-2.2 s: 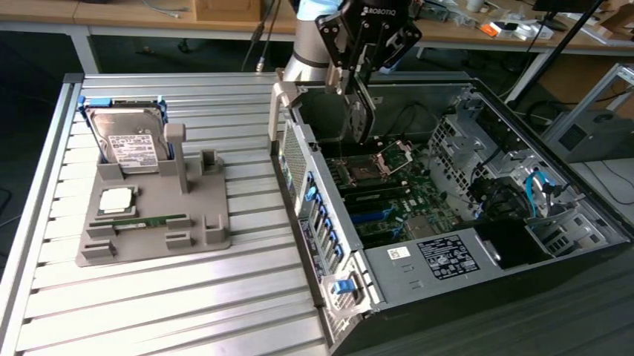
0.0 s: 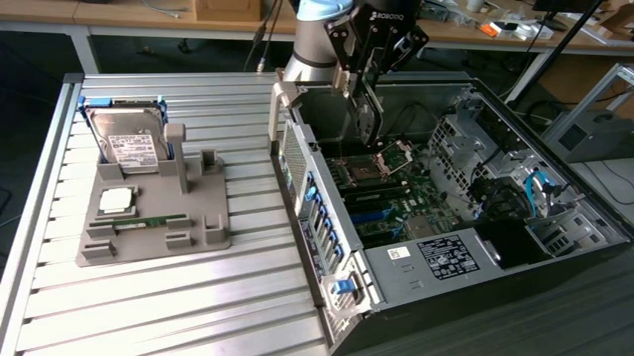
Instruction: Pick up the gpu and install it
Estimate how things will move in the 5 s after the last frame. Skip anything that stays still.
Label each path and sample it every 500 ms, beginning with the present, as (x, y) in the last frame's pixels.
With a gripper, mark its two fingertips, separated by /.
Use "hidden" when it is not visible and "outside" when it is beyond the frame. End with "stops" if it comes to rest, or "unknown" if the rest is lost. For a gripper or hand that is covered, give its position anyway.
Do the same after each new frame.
graphics card: (364, 110) (365, 111) (367, 112) (368, 112) (369, 113) (371, 113) (372, 114) (373, 115) stops
gripper: (364, 93)/(353, 93) (366, 93)/(355, 93) (368, 94)/(357, 94) (369, 94)/(358, 94) (371, 95)/(360, 95) (372, 95)/(361, 96) (373, 96)/(363, 96) (375, 97)/(364, 97) stops

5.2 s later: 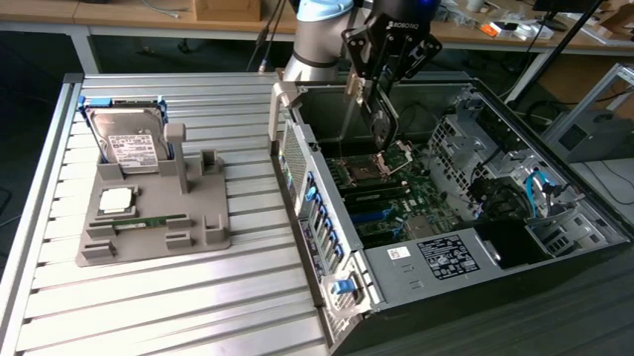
graphics card: (378, 116) (380, 116) (381, 117) (382, 117) (384, 118) (385, 118) (387, 119) (389, 119) stops
gripper: (379, 99)/(368, 99) (380, 99)/(369, 100) (381, 100)/(371, 100) (383, 101)/(372, 101) (385, 102)/(374, 102) (386, 102)/(376, 102) (388, 103)/(378, 103) (390, 104)/(380, 104) stops

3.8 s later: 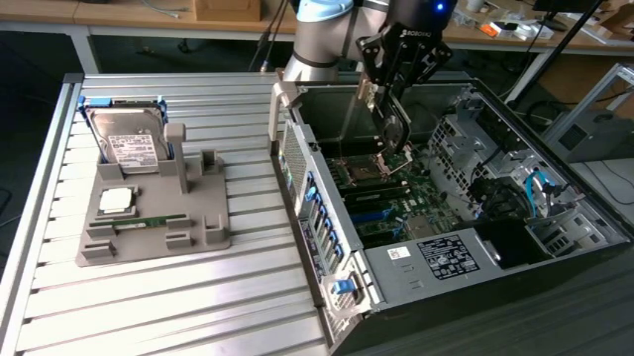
graphics card: (389, 119) (391, 119) (392, 120) (394, 120) (395, 121) (397, 121) (398, 122) (398, 122) (400, 122) stops
gripper: (391, 104)/(380, 104) (392, 105)/(382, 105) (394, 106)/(383, 106) (395, 107)/(385, 107) (396, 107)/(386, 108) (398, 108)/(387, 108) (399, 109)/(389, 109) (400, 110)/(390, 110) (401, 110)/(391, 111) stops

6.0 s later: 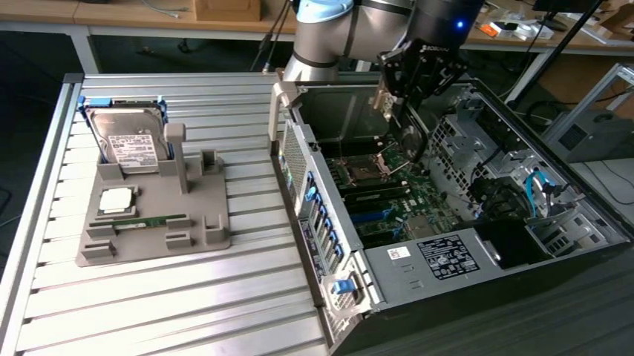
graphics card: (405, 126) (406, 126) (408, 127) (409, 128) (410, 128) (411, 129) (412, 130) (415, 130) (418, 130) stops
gripper: (408, 114)/(398, 114) (409, 115)/(399, 116) (411, 116)/(401, 117) (412, 117)/(402, 118) (413, 118)/(403, 118) (415, 119)/(405, 119) (416, 120)/(406, 120) (417, 120)/(408, 121) (425, 123)/(416, 123) stops

